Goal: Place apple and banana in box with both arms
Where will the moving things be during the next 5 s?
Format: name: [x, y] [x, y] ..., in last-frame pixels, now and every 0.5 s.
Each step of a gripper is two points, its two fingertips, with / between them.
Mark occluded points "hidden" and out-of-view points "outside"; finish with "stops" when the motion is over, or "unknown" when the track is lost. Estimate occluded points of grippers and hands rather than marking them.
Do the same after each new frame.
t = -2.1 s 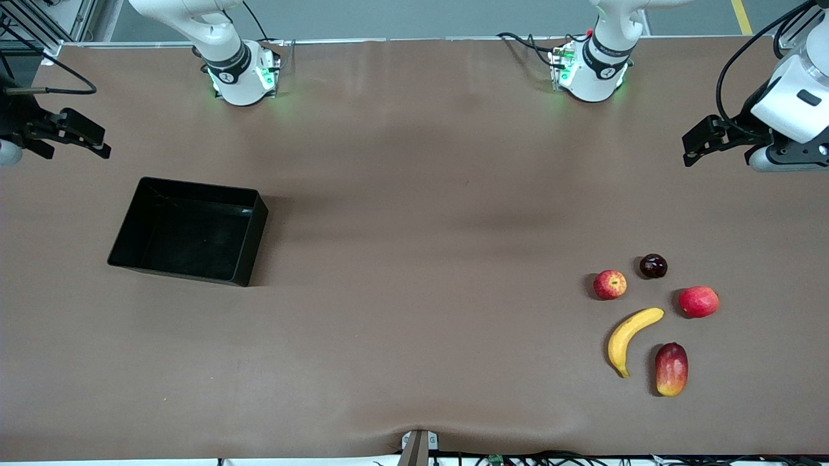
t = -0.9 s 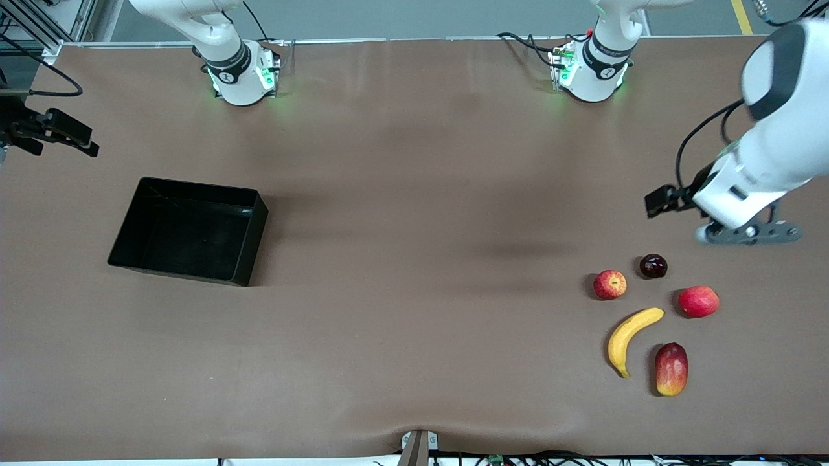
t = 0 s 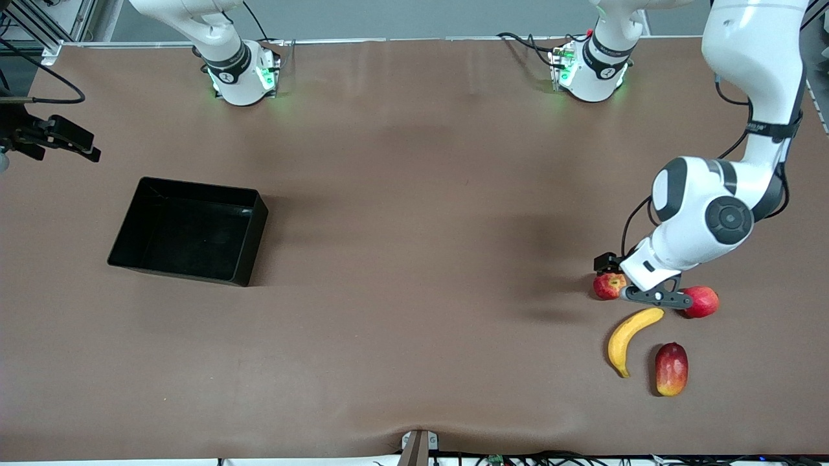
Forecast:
robot's left gripper: [599, 273]/[637, 279] [598, 283]/[634, 289] [598, 287]/[631, 288] [599, 290]/[623, 291] [602, 295]/[626, 296] [611, 292]/[637, 293] stops

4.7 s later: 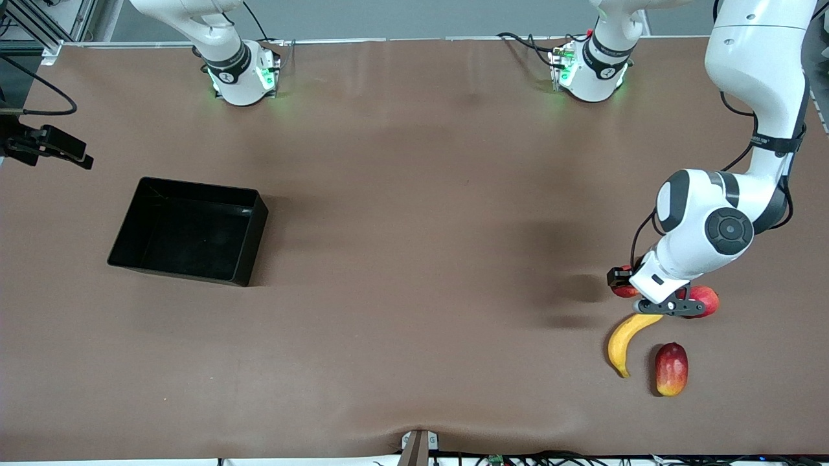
robot's right gripper: [41, 161]/[92, 164] [40, 161]/[91, 164] [39, 161]/[90, 164] [39, 161]/[90, 164] [39, 161]/[90, 164] [39, 161]/[90, 164] [48, 169]/[98, 172] [63, 183]/[110, 188] [69, 210]/[110, 219] [72, 207]/[106, 211] [116, 208]/[142, 211]

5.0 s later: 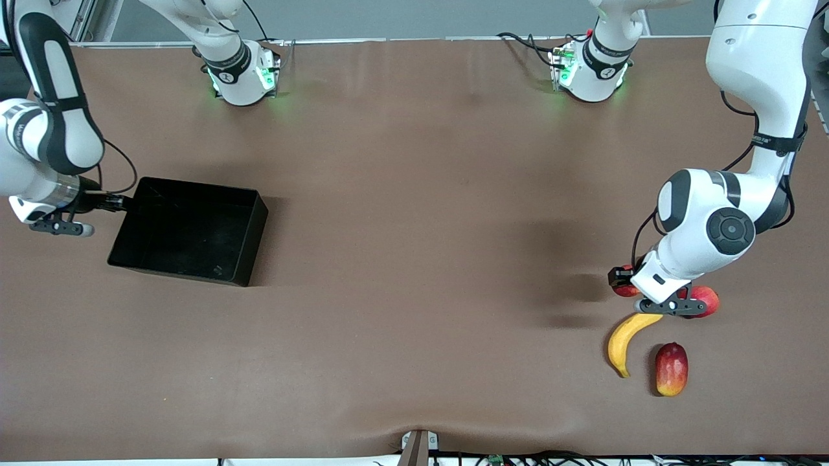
black box: [189, 230] [189, 230] [189, 230] [198, 237] [279, 239] [371, 237] [444, 237] [470, 235] stops
red-yellow apple: [626, 282] [626, 281] [626, 281] [626, 281] [626, 281] [626, 281] [626, 281] [627, 280] [612, 268] [560, 246] hidden
robot's left gripper: [614, 286]/[640, 286] [614, 286]/[640, 286] [614, 285]/[640, 286] [614, 285]/[640, 286] [614, 285]/[640, 286] [615, 285]/[641, 286] [615, 285]/[641, 286] [615, 286]/[641, 286] [607, 273]/[634, 274] [546, 248]/[573, 250] [497, 226]/[522, 228]
robot's right gripper: [114, 207]/[141, 210] [121, 210]/[143, 210] [127, 207]/[141, 207] [147, 209]/[149, 209] [202, 219]/[204, 219] [308, 214]/[311, 214] [391, 208]/[393, 208] [408, 212]/[412, 212] [391, 215]/[419, 219] [325, 227]/[358, 243] [213, 206]/[248, 228]

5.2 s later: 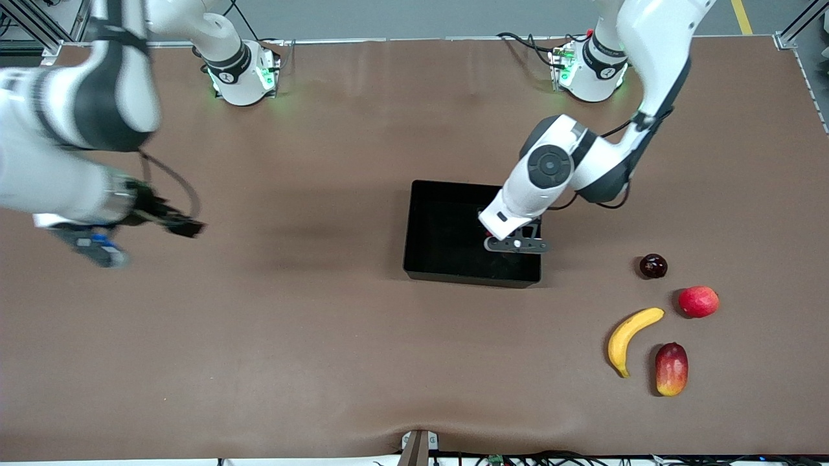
robot's left gripper: [484, 228]/[509, 229] [484, 233]/[508, 231] [490, 233]/[513, 232] [490, 233]/[513, 231] [485, 238]/[520, 235] [499, 245]/[539, 237] [556, 265]/[599, 261] [595, 288]/[635, 298] [608, 307]/[642, 328] [616, 316]/[646, 338] [626, 331]/[638, 340]
robot's right gripper: [164, 205]/[198, 227] [58, 175]/[94, 192] [45, 165]/[85, 177] [46, 167]/[86, 179] [55, 169]/[93, 182] [59, 174]/[95, 188] [47, 173]/[82, 190] [53, 181]/[86, 196] [49, 182]/[82, 198] [50, 185]/[83, 202] [69, 194]/[102, 209]

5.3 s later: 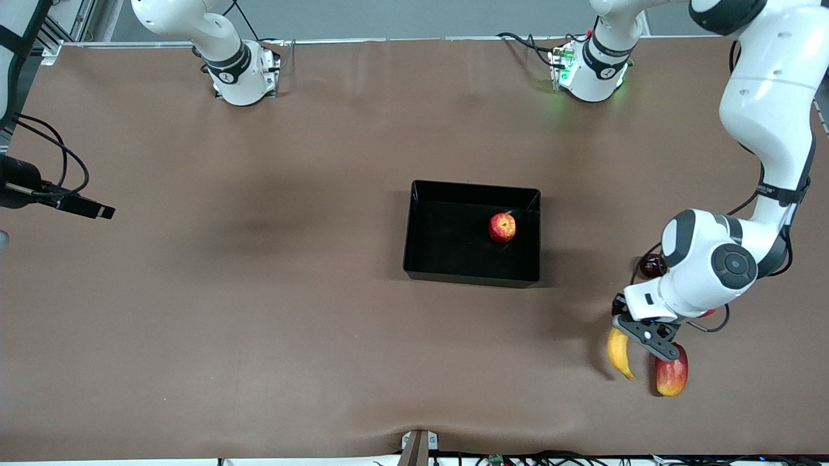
yellow banana: [627, 339] [569, 306] [512, 272] [454, 239] [448, 233] stops
robot's left gripper: [617, 326]/[629, 335] [552, 293]/[565, 300] [463, 248]/[476, 252] [441, 229]/[454, 231] [433, 228]/[446, 230] [434, 231]/[446, 234] [428, 239]/[455, 243] [464, 268]/[504, 267] [537, 285]/[581, 276] [619, 261]/[667, 253] [674, 202]/[728, 196]
robot's right gripper: [80, 198]/[113, 213] [69, 199]/[104, 213] [77, 207]/[112, 220] [57, 209]/[99, 216] [36, 180]/[81, 186] [37, 172]/[80, 180] [32, 171]/[80, 179] [21, 154]/[75, 159] [35, 156]/[88, 159] [29, 154]/[83, 158] [16, 149]/[71, 154]

